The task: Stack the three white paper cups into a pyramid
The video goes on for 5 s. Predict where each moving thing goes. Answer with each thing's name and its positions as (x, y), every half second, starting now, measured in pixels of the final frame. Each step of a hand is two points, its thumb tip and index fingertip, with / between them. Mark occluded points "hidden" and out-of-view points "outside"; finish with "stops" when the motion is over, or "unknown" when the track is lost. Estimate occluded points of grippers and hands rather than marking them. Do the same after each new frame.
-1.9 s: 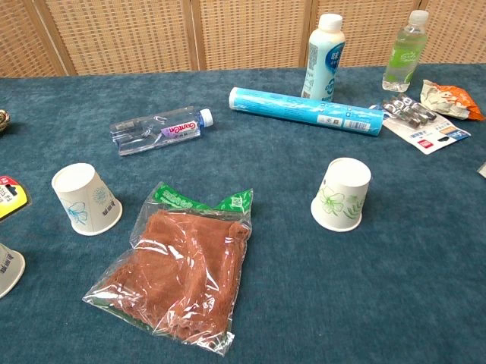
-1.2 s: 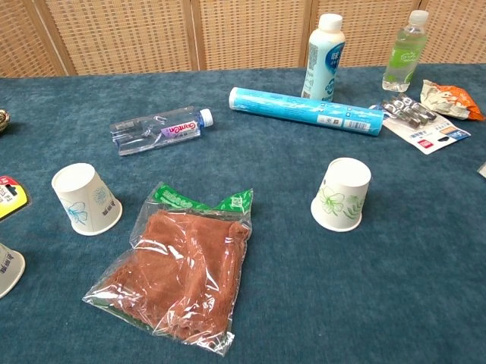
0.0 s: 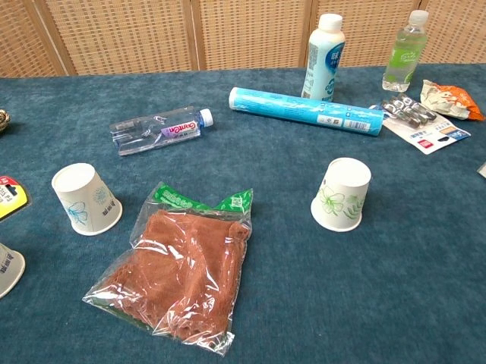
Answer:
white paper cup with blue flower: (3, 267) (3, 267) (5, 262) (9, 195) (46, 114) (154, 116) (219, 139) (234, 149) (253, 160) (260, 165) (260, 165)
left robot hand: outside (0, 277)/(2, 219) (0, 271)/(8, 212) (0, 197)/(21, 140) (17, 117)/(75, 71) (146, 119)/(178, 80) (213, 141)/(235, 105) (230, 152)/(251, 114) (243, 160)/(269, 119) (248, 157)/(278, 112) (169, 124)/(209, 69)

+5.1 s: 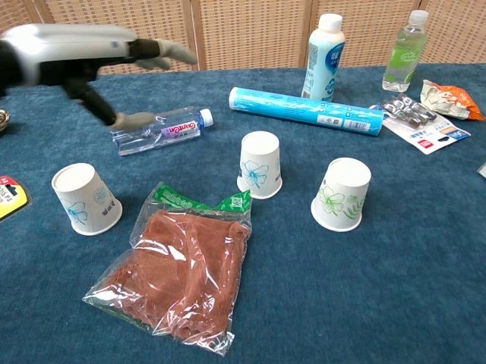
white paper cup with blue flower: (87, 199) (87, 199) (87, 199) (87, 199) (90, 190) (114, 171) (167, 158) (197, 158) (210, 162) (216, 163) (216, 164)
left robot hand: (153, 118)/(195, 61) (80, 174)/(133, 120) (74, 206)/(125, 158) (78, 208)/(123, 158) (86, 194)/(120, 148) (111, 175)/(140, 139) (166, 162)/(190, 125) (198, 162)/(219, 124) (212, 166)/(231, 127) (213, 169)/(238, 126) (190, 159)/(222, 112)

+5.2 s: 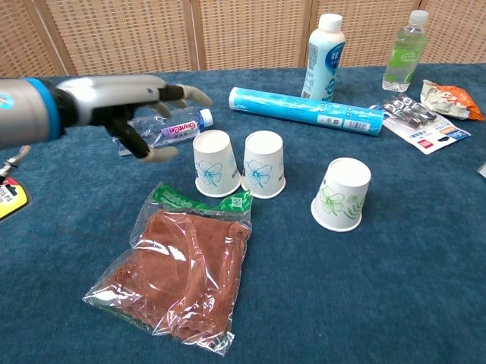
white paper cup with green leaves: (341, 195) (341, 195) (341, 195) (341, 195) (341, 195) (341, 195) (340, 194) (339, 192) (328, 175) (291, 140) (243, 114)
left robot hand: (177, 152)/(210, 102) (70, 120)/(106, 59) (0, 121)/(16, 55) outside outside outside outside outside outside outside outside
right robot hand: outside outside (463, 212)/(399, 123) (382, 216)/(322, 140) (352, 199)/(299, 132) (353, 202)/(303, 141) (356, 202)/(315, 155) (353, 195)/(321, 165) (345, 175)/(310, 147) (308, 136)/(271, 109) (255, 108)/(219, 82)

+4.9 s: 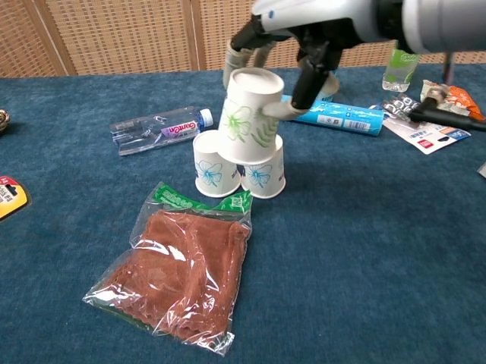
white paper cup with green leaves: (250, 117) (215, 105) (223, 114) (229, 116) (232, 119) (232, 119) (236, 121) (240, 119) stops
right robot hand: (264, 110)/(226, 84) (220, 99)/(191, 74) (226, 108)/(201, 85) (232, 111)/(207, 88) (244, 115)/(209, 84) (244, 118)/(209, 86) (239, 116)/(214, 92) (243, 114)/(218, 89) (253, 112)/(220, 81) (277, 103)/(241, 71) (315, 74)/(279, 41)

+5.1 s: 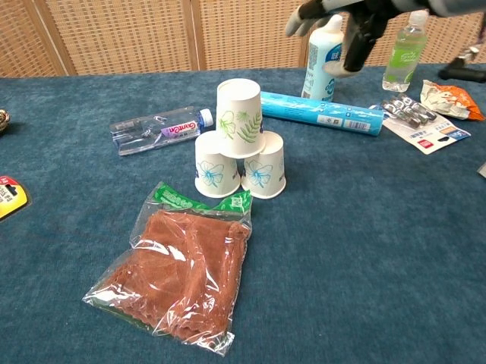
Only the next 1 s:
right robot hand: (323, 67)/(287, 33) (427, 56)/(388, 4) outside

